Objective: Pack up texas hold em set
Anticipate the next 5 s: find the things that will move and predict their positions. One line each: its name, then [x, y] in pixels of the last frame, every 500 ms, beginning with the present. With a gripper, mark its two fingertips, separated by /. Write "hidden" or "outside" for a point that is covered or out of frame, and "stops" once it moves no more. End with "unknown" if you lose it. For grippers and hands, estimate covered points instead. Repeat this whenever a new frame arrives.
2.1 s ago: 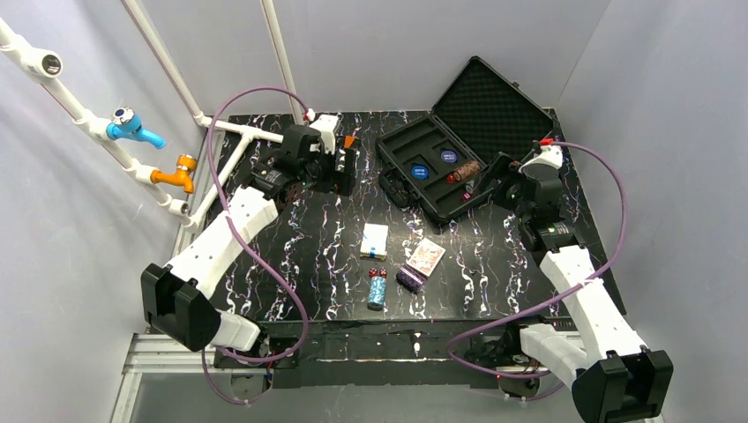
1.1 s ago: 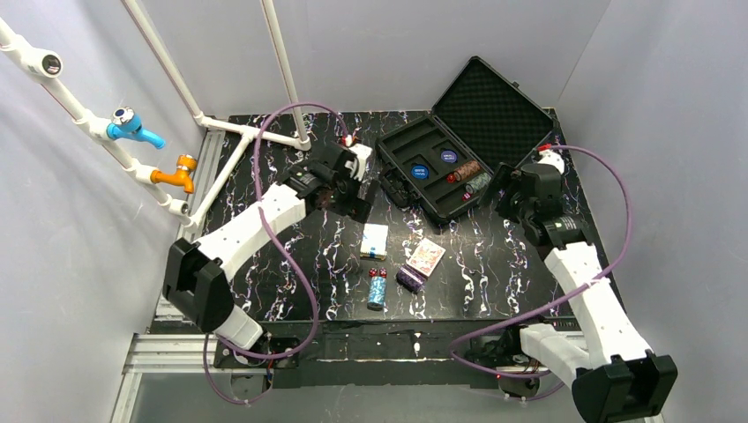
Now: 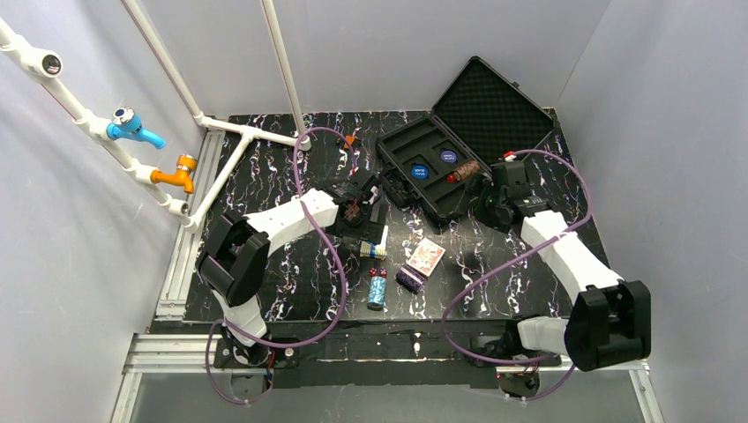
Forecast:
black poker case: [462, 145] [462, 145] [462, 145] [462, 145] [462, 145] [459, 153] [457, 161] stops
right gripper: [463, 209]/[485, 224] [456, 208]/[477, 223] [450, 208]/[469, 222] [444, 207]/[462, 221] [447, 209]/[463, 222] [453, 224]/[466, 236] [458, 237]/[469, 249] [458, 237]/[469, 249] [458, 237]/[469, 249] [457, 236]/[469, 248] [453, 227]/[472, 240]

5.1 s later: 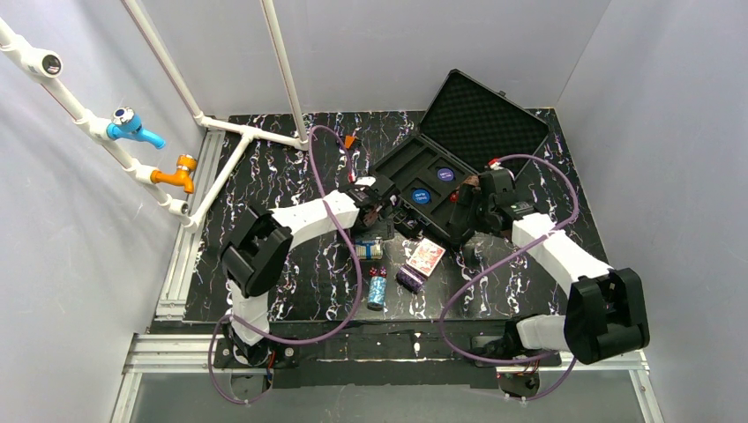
blue and cream card box: [368, 242] [368, 242] [368, 242] [368, 242] [368, 242] [368, 242] [368, 242] [377, 224] [389, 201] [412, 189] [427, 185]
left gripper: [387, 237]/[356, 237] [374, 220]/[346, 217] [352, 204]/[325, 200] [338, 197]/[311, 194] [333, 196]/[306, 192] stops
right gripper: [452, 224]/[473, 237] [426, 212]/[451, 223] [384, 225]/[412, 231] [359, 238]/[389, 240] [353, 243]/[384, 243] [352, 246]/[383, 244] [353, 247]/[382, 243] [364, 231]/[391, 223] [379, 211]/[405, 198] [402, 199]/[426, 184] [418, 194]/[441, 178]

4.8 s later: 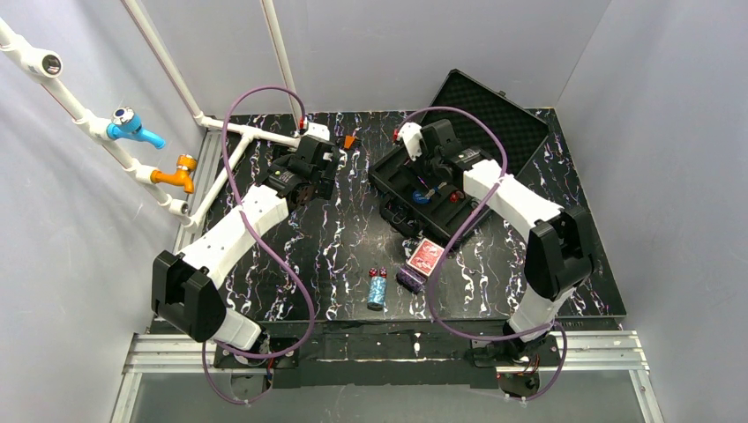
right gripper: [418, 190]/[442, 175] [417, 198]/[440, 181] [417, 197]/[439, 180] [416, 196]/[440, 180] [413, 191]/[444, 178] [418, 187]/[447, 180] [422, 182]/[450, 182] [426, 179]/[452, 184] [426, 185]/[446, 190] stops

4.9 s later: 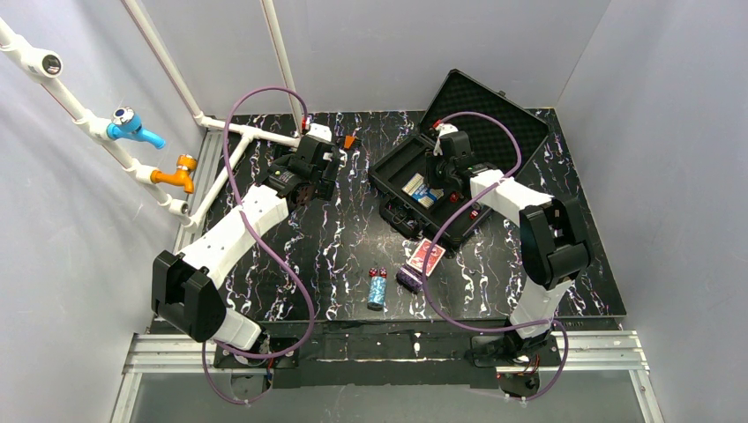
right gripper: [431, 187]/[443, 193] [430, 186]/[442, 192] [428, 185]/[442, 191] [425, 187]/[440, 193] [420, 192]/[438, 198] [417, 196]/[437, 199] [417, 196]/[436, 195] [416, 195]/[436, 193] [417, 193]/[437, 191] [418, 190]/[438, 189] [419, 187]/[440, 187]

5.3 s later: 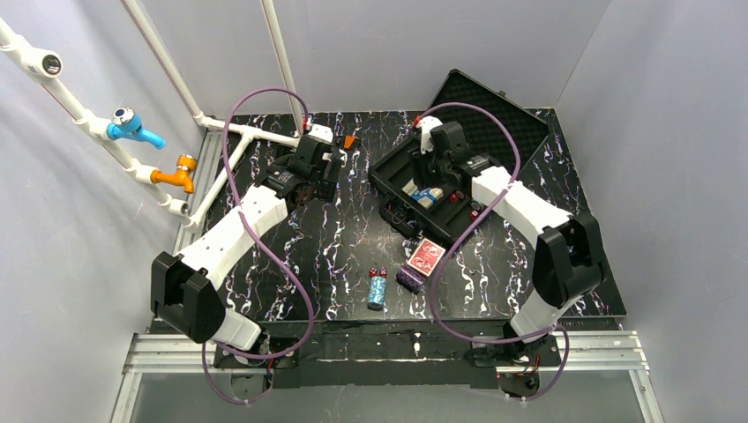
right gripper: [420, 186]/[441, 186] [429, 190]/[443, 194] [429, 187]/[442, 192] [429, 190]/[442, 195] [431, 190]/[443, 195] [428, 190]/[442, 194] [428, 200]/[441, 204] [427, 199]/[441, 203] [422, 184]/[443, 186] [418, 189]/[443, 189] [416, 187]/[443, 188]

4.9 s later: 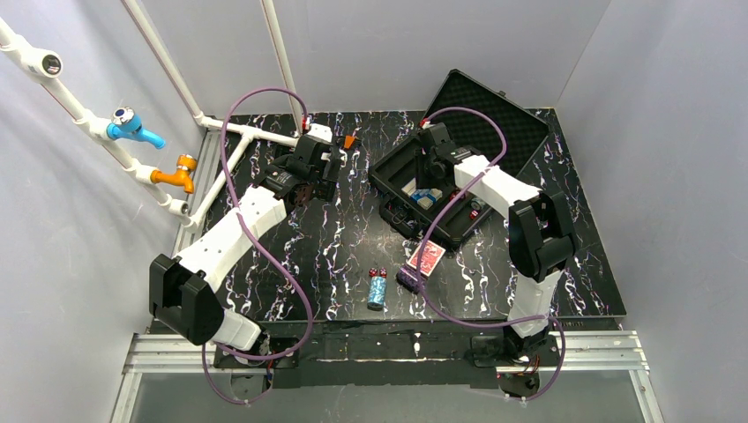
right gripper: [417, 189]/[443, 189] [410, 179]/[442, 181] [432, 179]/[460, 187] [435, 192]/[462, 200] [417, 247]/[445, 235] [403, 291]/[424, 275] [399, 292]/[422, 282] [396, 292]/[421, 286] [396, 293]/[421, 281] [399, 292]/[420, 278] [402, 291]/[420, 276]

